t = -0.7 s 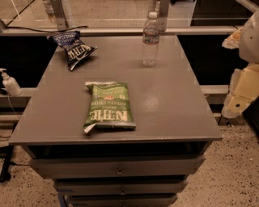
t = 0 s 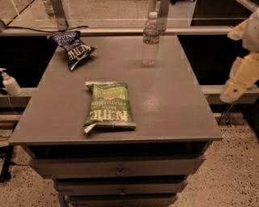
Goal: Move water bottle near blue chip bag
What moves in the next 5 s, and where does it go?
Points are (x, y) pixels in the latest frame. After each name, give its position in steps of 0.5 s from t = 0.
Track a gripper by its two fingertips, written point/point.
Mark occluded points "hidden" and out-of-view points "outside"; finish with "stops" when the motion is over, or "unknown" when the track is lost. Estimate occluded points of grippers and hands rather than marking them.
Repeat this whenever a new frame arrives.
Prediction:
clear water bottle: (151, 40) (151, 40) (151, 40) (151, 40) (151, 40) (151, 40) (151, 40) (151, 40) (150, 37) (146, 28) (137, 9)
robot gripper: (224, 99)/(229, 36) (202, 82)/(221, 32) (178, 71)/(204, 32) (161, 65)/(190, 33) (158, 63)/(187, 34) (148, 59)/(177, 32) (140, 54)/(167, 31) (136, 51)/(157, 31) (135, 44)/(148, 31) (133, 31)/(140, 24) (126, 11)/(133, 6)

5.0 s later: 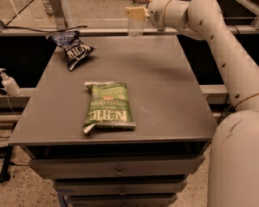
clear water bottle: (137, 9) (129, 12) (120, 14) (111, 18) (104, 23) (100, 29) (100, 32) (100, 35) (100, 37) (98, 37) (96, 38)
robot gripper: (126, 11)/(133, 6) (117, 15)/(123, 9) (108, 18)/(114, 12) (99, 22)/(105, 16) (92, 27)/(98, 21) (87, 31)/(94, 25) (88, 34)/(94, 28) (88, 37)/(94, 31) (87, 39)/(94, 32) (84, 42)/(97, 30) (83, 45)/(102, 28)

